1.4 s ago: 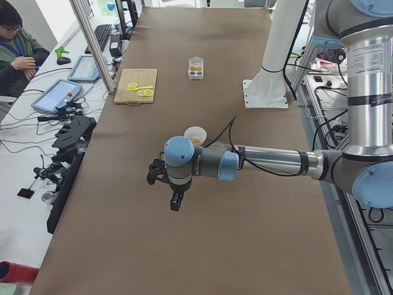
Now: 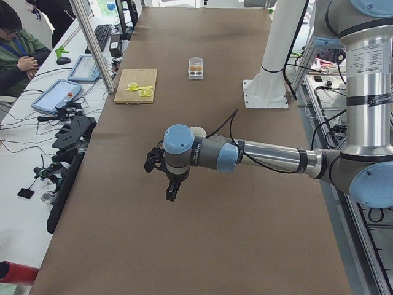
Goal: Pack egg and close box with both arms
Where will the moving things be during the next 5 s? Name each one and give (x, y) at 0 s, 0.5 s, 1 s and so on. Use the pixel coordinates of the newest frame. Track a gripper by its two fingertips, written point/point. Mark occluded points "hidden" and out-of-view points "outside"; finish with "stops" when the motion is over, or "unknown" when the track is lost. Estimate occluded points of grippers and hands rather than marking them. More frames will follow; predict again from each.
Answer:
robot's left gripper: (170, 193)/(179, 174) (151, 179)/(164, 162) (139, 165)/(154, 149) (143, 150)/(157, 136) (153, 139)/(164, 124) (162, 134)/(169, 118) (169, 129)/(177, 114) (177, 131)/(185, 119) (186, 138)/(195, 127) (193, 139)/(199, 127) (193, 140)/(198, 130)
robot's right gripper: (203, 8)/(202, 1) (199, 6)/(197, 0) (198, 7)/(195, 1) (196, 11)/(195, 7) (193, 19)/(194, 14) (193, 24)/(195, 20) (195, 28)/(196, 24) (195, 33)/(197, 28) stops

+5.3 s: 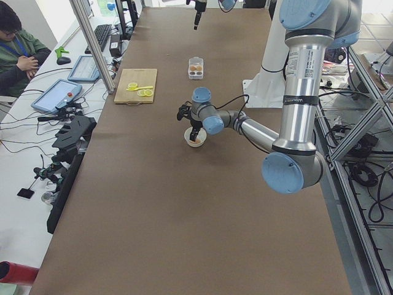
brown egg: (196, 141) (196, 141) (196, 141) (196, 141) (197, 140) (197, 140) (198, 136) (199, 131) (196, 118) (192, 105) (189, 94)
robot's left gripper: (194, 141)/(198, 131) (193, 142)/(198, 133) (193, 143)/(197, 134) (193, 143)/(198, 133) (194, 144)/(198, 135) (195, 144)/(198, 136) (196, 142)/(199, 136) (196, 135)/(199, 129) (194, 122)/(197, 116) (188, 102)/(191, 96) (189, 88)/(193, 82)

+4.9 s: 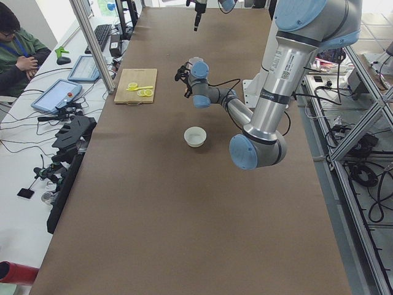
brown egg: (189, 94) hidden hidden hidden (197, 68) (196, 69) (194, 71) (195, 72) stops
robot's left gripper: (188, 91)/(192, 85) (190, 76)/(194, 70) (189, 71)/(193, 66) (195, 68)/(201, 64) (198, 65)/(203, 61) (194, 65)/(199, 62) (192, 69)/(198, 66) (194, 71)/(200, 69) stops
robot's right gripper: (194, 34)/(196, 30) (194, 34)/(196, 30) (194, 34)/(195, 30) (195, 36)/(196, 31) (194, 38)/(195, 34) (192, 40)/(194, 36) stops

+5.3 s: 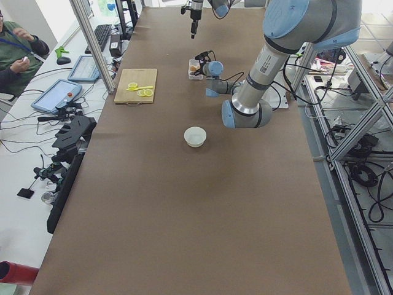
robot's left gripper: (197, 71)/(202, 68) (196, 71)/(204, 66) (193, 69)/(204, 62) (192, 69)/(196, 64) (195, 71)/(195, 71) (198, 77)/(198, 77) stops
robot's right gripper: (192, 41)/(194, 37) (192, 41)/(194, 37) (192, 41)/(194, 37) (192, 41)/(194, 37) (191, 40)/(193, 36) (191, 40)/(193, 36) (191, 41)/(193, 38) (192, 43)/(193, 40) (191, 45)/(193, 43) (189, 47)/(191, 47) (190, 50)/(192, 51)

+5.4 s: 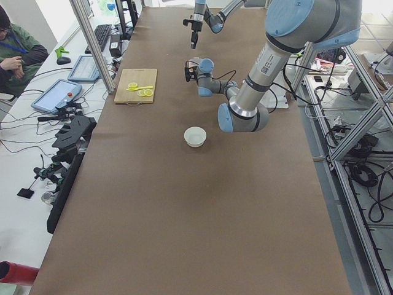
robot's right gripper: (191, 51)/(193, 52) (192, 51)/(193, 52) (192, 51)/(193, 52) (193, 53)/(194, 53) (195, 56)/(196, 57) (196, 59)/(197, 60) (196, 60)/(196, 60) (196, 60)/(196, 60) (196, 60)/(196, 60) (196, 58)/(196, 59) (196, 56)/(196, 56)

